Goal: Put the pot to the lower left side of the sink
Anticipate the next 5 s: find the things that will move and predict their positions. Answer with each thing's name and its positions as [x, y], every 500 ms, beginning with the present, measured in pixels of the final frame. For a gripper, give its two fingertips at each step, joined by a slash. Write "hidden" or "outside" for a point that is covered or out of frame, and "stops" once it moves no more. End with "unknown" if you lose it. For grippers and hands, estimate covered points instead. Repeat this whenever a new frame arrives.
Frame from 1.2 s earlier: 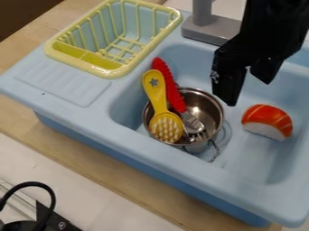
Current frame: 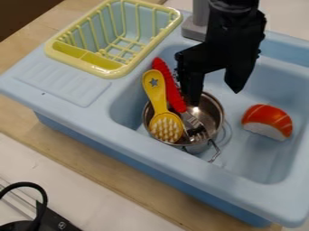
steel pot: [183, 121] [183, 121] [183, 121] [182, 121] [179, 121] [179, 121] [180, 119] [184, 111] [191, 100] [176, 85] [147, 80]
yellow dish brush: [162, 110] [162, 110] [162, 110] [160, 109] [157, 109] [157, 109] [160, 107] [163, 96] [170, 82] [157, 67] [127, 62]
red-handled fork: [178, 100] [178, 101] [178, 101] [175, 102] [173, 102] [172, 101] [176, 96] [179, 87] [187, 76] [175, 62] [145, 56]
black robot gripper: [195, 105]/[237, 92] [193, 109]/[235, 96] [191, 114]/[233, 99] [192, 124]/[234, 108] [200, 128]/[231, 116] [212, 121]/[222, 117] [215, 111]/[223, 107] [218, 104]/[225, 101] [226, 100]/[232, 97] [212, 89]/[218, 86] [182, 81]/[189, 78]

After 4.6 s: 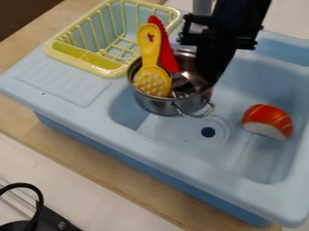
steel pot: [170, 82] [141, 79] [111, 76] [85, 74] [77, 69] [69, 64] [58, 62] [53, 63] stops
yellow dish brush: [151, 64] [120, 62] [90, 59] [63, 57] [56, 53] [49, 48] [38, 47] [32, 49] stops
red-handled fork: [169, 59] [138, 56] [107, 53] [81, 50] [73, 46] [65, 41] [54, 40] [48, 41] stops
black robot gripper: [206, 86]/[212, 83] [176, 79]/[183, 77] [147, 73]/[153, 71] [121, 68]/[127, 65] [112, 63]/[119, 61] [104, 58]/[111, 56] [93, 56]/[99, 54] [87, 56]/[94, 53] [72, 51]/[103, 44] [63, 45]/[103, 35] [77, 41]/[119, 32]

